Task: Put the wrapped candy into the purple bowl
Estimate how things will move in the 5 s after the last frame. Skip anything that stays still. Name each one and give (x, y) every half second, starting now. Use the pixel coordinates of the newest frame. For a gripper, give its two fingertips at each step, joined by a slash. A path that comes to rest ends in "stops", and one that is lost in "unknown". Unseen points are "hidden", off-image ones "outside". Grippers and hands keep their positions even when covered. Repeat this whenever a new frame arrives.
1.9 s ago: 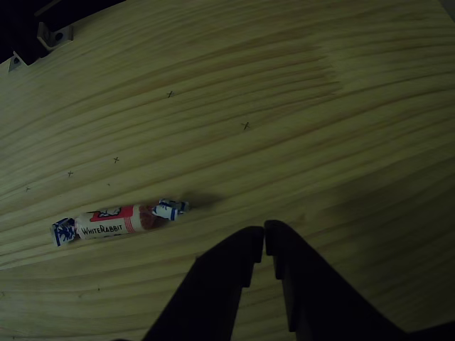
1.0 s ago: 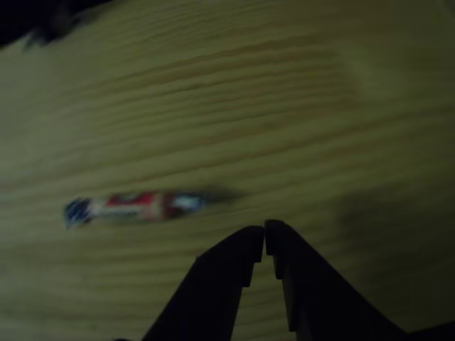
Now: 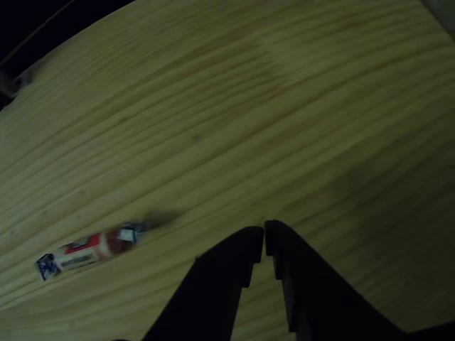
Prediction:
White Rabbit wrapped candy: (90, 251) (56, 265) (60, 139) (196, 136) (214, 174) (221, 184) (219, 198) (214, 216) (227, 232) (241, 237) (246, 237)
black gripper: (259, 229)/(268, 224) (259, 229)/(268, 224) (259, 229)/(268, 224) (259, 229)/(268, 224) (188, 224)/(268, 224) (184, 224)/(268, 224) (178, 224)/(268, 224) (173, 224)/(268, 224) (174, 224)/(268, 224) (207, 225)/(268, 224) (224, 226)/(269, 224)

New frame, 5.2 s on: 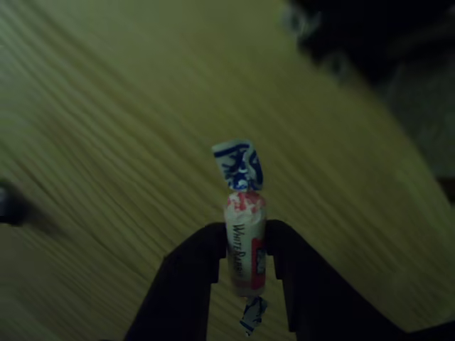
White Rabbit wrapped candy: (246, 237) (246, 237) (246, 237) (246, 237) (246, 237) (241, 224) (225, 194) (141, 158) (36, 128) hidden hidden
black gripper: (224, 226)/(269, 224) (224, 226)/(269, 224) (224, 226)/(269, 224) (224, 226)/(269, 224) (224, 226)/(269, 224) (219, 226)/(269, 224) (229, 227)/(268, 224) (257, 229)/(268, 224) stops

